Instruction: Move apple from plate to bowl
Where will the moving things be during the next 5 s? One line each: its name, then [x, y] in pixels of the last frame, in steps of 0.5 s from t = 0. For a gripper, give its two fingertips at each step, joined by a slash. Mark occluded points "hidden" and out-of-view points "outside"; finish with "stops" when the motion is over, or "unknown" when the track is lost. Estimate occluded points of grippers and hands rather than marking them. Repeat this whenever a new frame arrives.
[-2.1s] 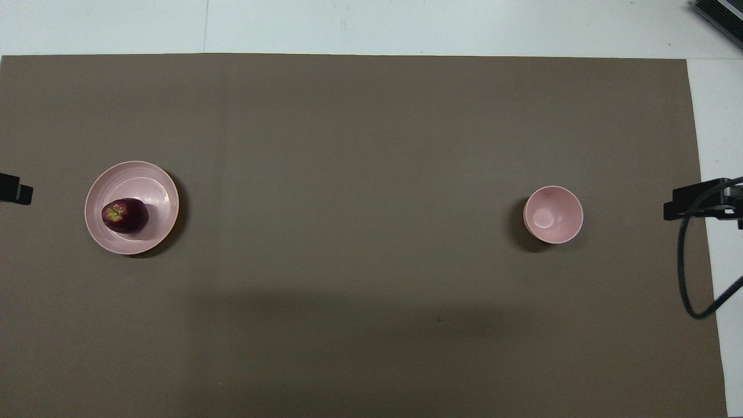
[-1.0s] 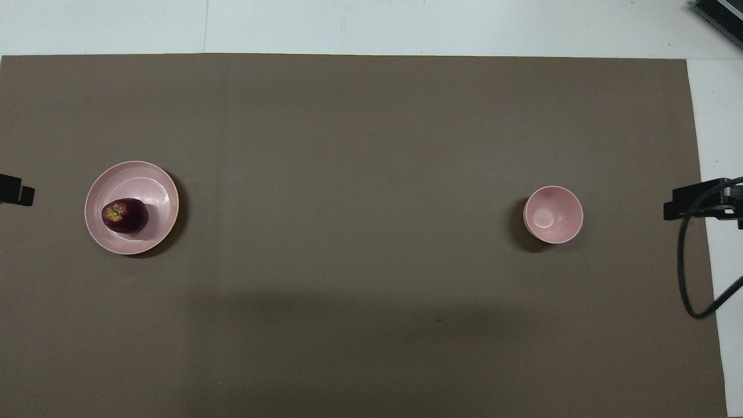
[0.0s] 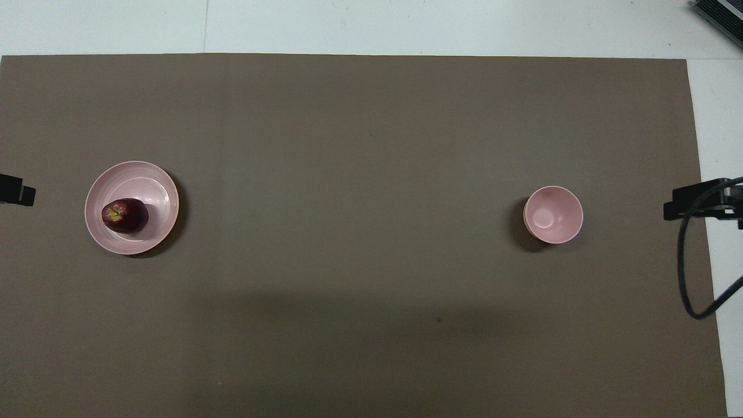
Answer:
robot's left gripper: [27, 196]/outside [27, 196]/outside [27, 196]/outside [27, 196]/outside [28, 196]/outside [33, 196]/outside [33, 195]/outside [60, 188]/outside [99, 195]/[45, 195] [137, 211]/[93, 212] [145, 214]/[103, 216]

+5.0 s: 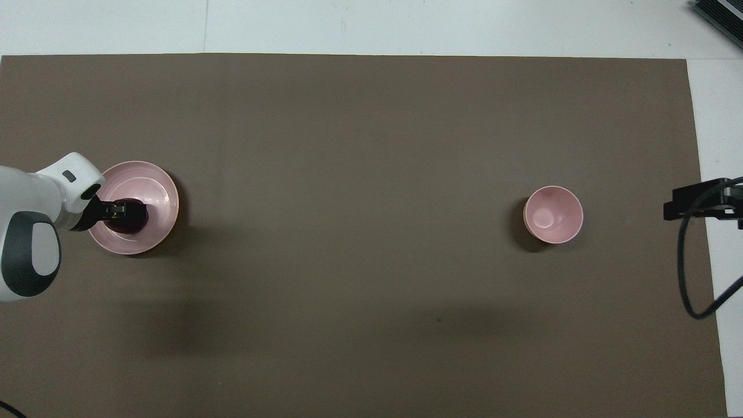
dark red apple: [125, 215] [125, 215] [117, 204] [112, 194] [156, 190] [244, 188] [297, 180] [319, 173] [337, 168] stops
robot's left gripper: [145, 214]/[103, 216] [145, 214]/[104, 216] [132, 209]/[102, 208] [119, 192]/[87, 190] [188, 187]/[158, 188] [270, 188]/[244, 192] [305, 171]/[282, 180] [327, 166]/[306, 176] [336, 161]/[317, 173] [337, 160]/[318, 173] [342, 161]/[323, 173]
robot's right gripper: [739, 221]/[669, 212] [739, 221]/[669, 212] [739, 221]/[669, 212] [739, 221]/[669, 212] [739, 221]/[669, 212] [739, 221]/[669, 212] [739, 221]/[669, 212] [739, 221]/[669, 212] [739, 221]/[669, 212] [740, 221]/[671, 212] [656, 220]/[601, 201]

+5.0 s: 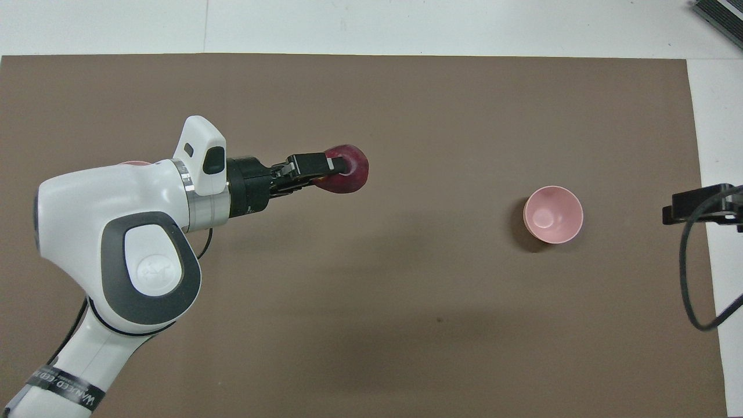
dark red apple: [342, 168] [344, 168] [348, 168] [351, 168] [352, 168] [358, 166] [383, 163] [422, 166] [475, 176] [515, 191] [546, 197]
robot's left gripper: [342, 161]/[323, 173] [345, 162]/[326, 173] [351, 161]/[330, 172] [351, 161]/[331, 172] [353, 162]/[332, 173] [354, 161]/[331, 173] [354, 158]/[321, 171] [316, 168]/[276, 170] [256, 173]/[210, 167] [179, 157]/[123, 148] [88, 167]/[22, 163]
robot's right gripper: [656, 220]/[601, 201] [446, 188]/[424, 139] [389, 184]/[382, 128] [368, 191]/[363, 134] [358, 189]/[354, 146] [361, 187]/[356, 144] [396, 178]/[388, 139] [442, 177]/[425, 145] [526, 183]/[493, 167] [547, 193]/[513, 183] [579, 192]/[546, 185]

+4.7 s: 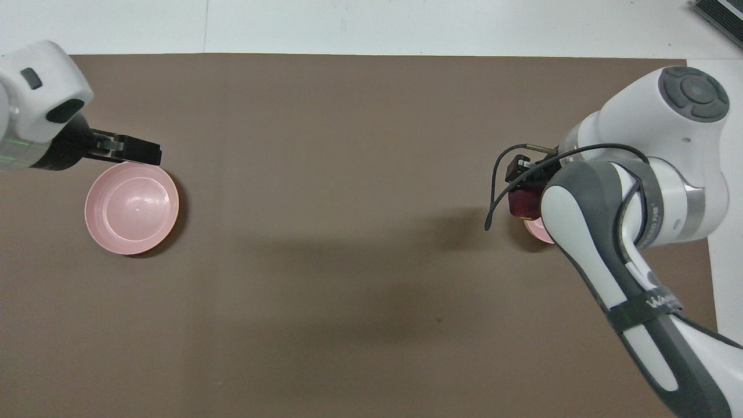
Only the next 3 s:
dark red apple: [529, 197] [558, 196] [553, 209] stops
robot's left gripper: [140, 158]/[80, 152] [83, 174]/[16, 170] [77, 183]/[9, 177] [77, 190]/[9, 183] stops
robot's right gripper: [547, 197]/[514, 188] [581, 200]/[550, 194] [569, 206]/[539, 199] [565, 205]/[534, 199] [576, 211]/[535, 203] [645, 195]/[590, 187] outside/[676, 211]

